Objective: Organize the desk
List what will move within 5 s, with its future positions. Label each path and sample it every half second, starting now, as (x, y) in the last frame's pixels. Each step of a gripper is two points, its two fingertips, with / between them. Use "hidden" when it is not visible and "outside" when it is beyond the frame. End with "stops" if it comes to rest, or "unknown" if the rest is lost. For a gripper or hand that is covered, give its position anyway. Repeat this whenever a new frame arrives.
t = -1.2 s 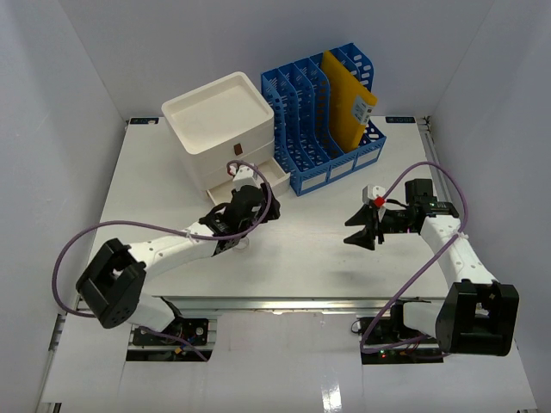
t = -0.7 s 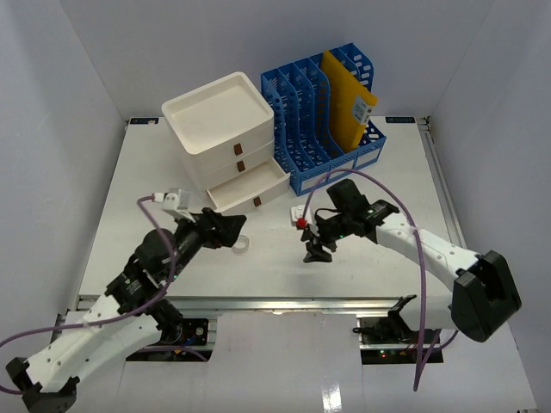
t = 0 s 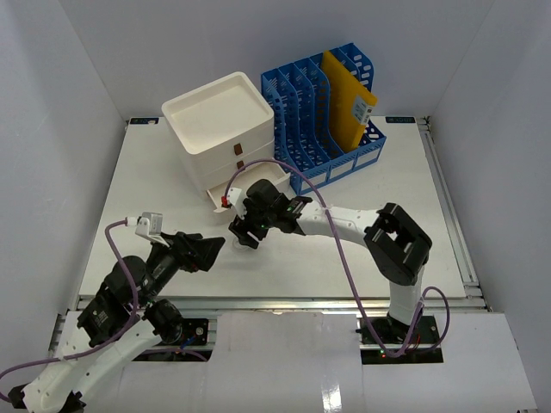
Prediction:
clear tape roll: (241, 244) (238, 243) (237, 242) (237, 242) (242, 242) (247, 243) hidden hidden hidden (244, 182) (244, 182)
robot's left gripper: (202, 234)/(224, 237) (201, 238)/(222, 242) (196, 240)/(217, 245) (195, 240)/(215, 246) (194, 241)/(214, 246) (194, 241)/(214, 246) (194, 241)/(214, 246) (202, 241)/(222, 246) (239, 248)/(260, 255) (260, 225)/(277, 238) (269, 213)/(278, 222)
robot's right gripper: (241, 242)/(249, 224) (242, 240)/(249, 228) (240, 241)/(246, 229) (238, 236)/(245, 226) (243, 237)/(246, 232) (252, 233)/(253, 231) (241, 176)/(241, 174) (243, 183)/(247, 169) (288, 195)/(288, 176) (327, 241)/(327, 226) (332, 237)/(332, 224)

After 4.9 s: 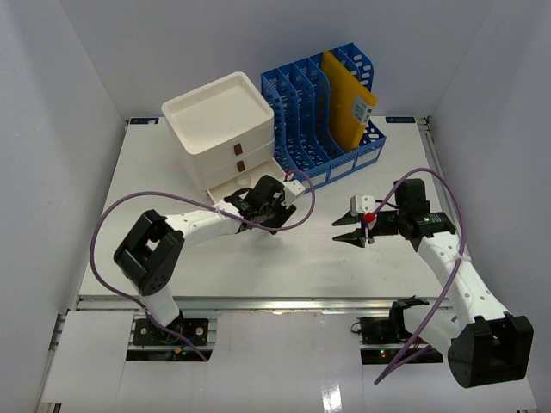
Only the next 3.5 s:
white drawer with brown handle: (248, 188) (245, 184) (239, 177) (233, 170) stops
robot's left gripper: (269, 214)/(280, 224) (255, 199)/(267, 210) (239, 184)/(259, 199) (237, 184)/(258, 197) (237, 203)/(260, 217) (225, 223)/(245, 240) stops
robot's right gripper: (332, 237)/(332, 224) (332, 237)/(332, 224) (333, 236)/(333, 223) (334, 235)/(335, 222) (337, 237)/(341, 219) (346, 226)/(362, 206) (357, 216)/(381, 205) (362, 213)/(388, 204)

